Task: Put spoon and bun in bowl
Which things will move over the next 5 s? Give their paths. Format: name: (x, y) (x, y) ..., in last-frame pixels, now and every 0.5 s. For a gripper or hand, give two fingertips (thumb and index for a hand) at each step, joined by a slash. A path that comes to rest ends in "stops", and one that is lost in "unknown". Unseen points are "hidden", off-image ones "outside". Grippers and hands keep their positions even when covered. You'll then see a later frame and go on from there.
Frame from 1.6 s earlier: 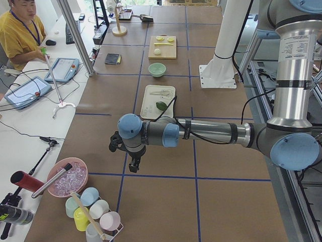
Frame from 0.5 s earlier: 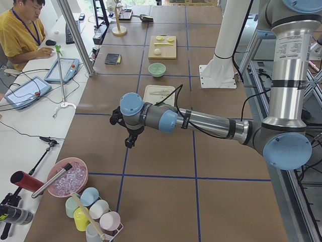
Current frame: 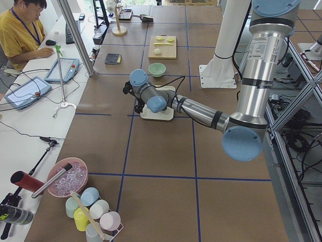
white spoon: hidden hidden hidden (160, 90) (157, 81) (154, 72) (153, 68) stops
left gripper: (137, 113)/(139, 111) (143, 107)/(145, 105) (150, 102)/(151, 99) (154, 95)/(155, 92) (154, 84)/(155, 82) (154, 74)/(155, 72) (154, 70)/(155, 67) (154, 70)/(155, 67) (155, 70)/(155, 68) stops
right gripper: outside outside outside (159, 9)/(159, 8) (159, 13)/(159, 11) (159, 17)/(159, 15) (159, 22)/(159, 20) (159, 29)/(159, 27) (159, 35)/(159, 33) (158, 43)/(158, 41) (157, 46)/(157, 44)

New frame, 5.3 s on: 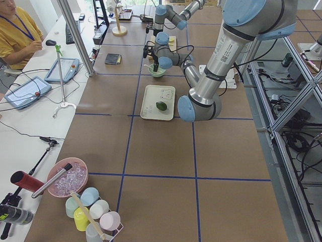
left gripper: (155, 72)/(155, 69) (153, 76)/(154, 73) (151, 79)/(152, 77) (151, 83)/(152, 80) (148, 90)/(149, 87) (131, 112)/(133, 109) (120, 134)/(123, 131) (127, 156)/(129, 152) (131, 169)/(133, 165) stops
right gripper: (157, 44)/(157, 42) (157, 49)/(157, 46) (157, 53)/(157, 50) (155, 52)/(156, 49) (154, 47)/(154, 45) (153, 27)/(154, 25) (152, 12)/(153, 11) outside outside outside (160, 6)/(160, 4)
hand (person's right) on the left: (40, 42)/(42, 46) (31, 57)/(33, 61) (22, 71)/(24, 75) stops

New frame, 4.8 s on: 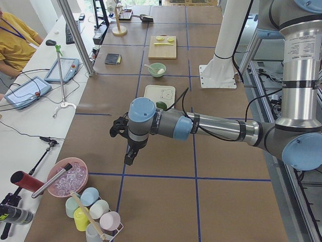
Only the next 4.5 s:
left gripper: (128, 165)/(130, 161) (133, 170)/(135, 166) (137, 176)/(139, 171) (136, 181)/(138, 177) (136, 183)/(137, 179) (136, 185)/(137, 180) (136, 186)/(138, 181) (136, 186)/(138, 182) (138, 187)/(140, 182) (143, 187)/(145, 183)
hand (person's right) on the left: (21, 71)/(23, 75) (21, 71)/(23, 75) (21, 71)/(23, 75) (21, 71)/(23, 75) (21, 71)/(23, 75) (21, 71)/(23, 75) (22, 66)/(25, 69) (24, 59)/(28, 63) (32, 45)/(35, 49) (52, 48)/(55, 52)

